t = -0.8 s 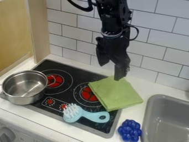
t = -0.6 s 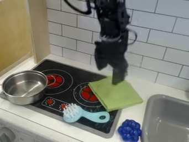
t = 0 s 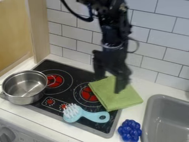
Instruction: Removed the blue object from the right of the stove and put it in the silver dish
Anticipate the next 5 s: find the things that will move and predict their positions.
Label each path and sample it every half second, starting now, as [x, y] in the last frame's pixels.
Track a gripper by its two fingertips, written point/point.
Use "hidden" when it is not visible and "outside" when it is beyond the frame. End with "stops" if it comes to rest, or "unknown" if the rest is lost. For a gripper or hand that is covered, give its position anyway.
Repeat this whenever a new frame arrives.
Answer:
blue toy grape cluster: [130, 131] [130, 131] [130, 131] [130, 131] [130, 131] [123, 122] [112, 109] [96, 95] [60, 82] [32, 75] [14, 75]
black robot gripper: [99, 79]/[118, 92] [115, 88]/[139, 106] [114, 108]/[140, 127] [113, 123]/[140, 141] [115, 127]/[140, 141] [111, 121]/[133, 135] [101, 110]/[120, 123] [86, 98]/[104, 110] [49, 83]/[68, 92] [21, 76]/[41, 85] [3, 77]/[22, 84]

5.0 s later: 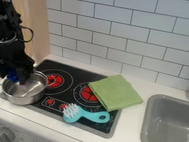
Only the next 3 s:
blue toy grape cluster: [14, 75] [13, 80] [15, 85] [17, 89] [18, 90] stops
silver pot: [25, 87] [25, 88] [23, 88] [20, 89] stops
black robot gripper: [3, 77]/[22, 84] [2, 83]/[21, 89] [2, 87]/[24, 93] [2, 91]/[27, 97] [1, 83]/[25, 92] [1, 72]/[23, 85] [0, 66]/[22, 81]

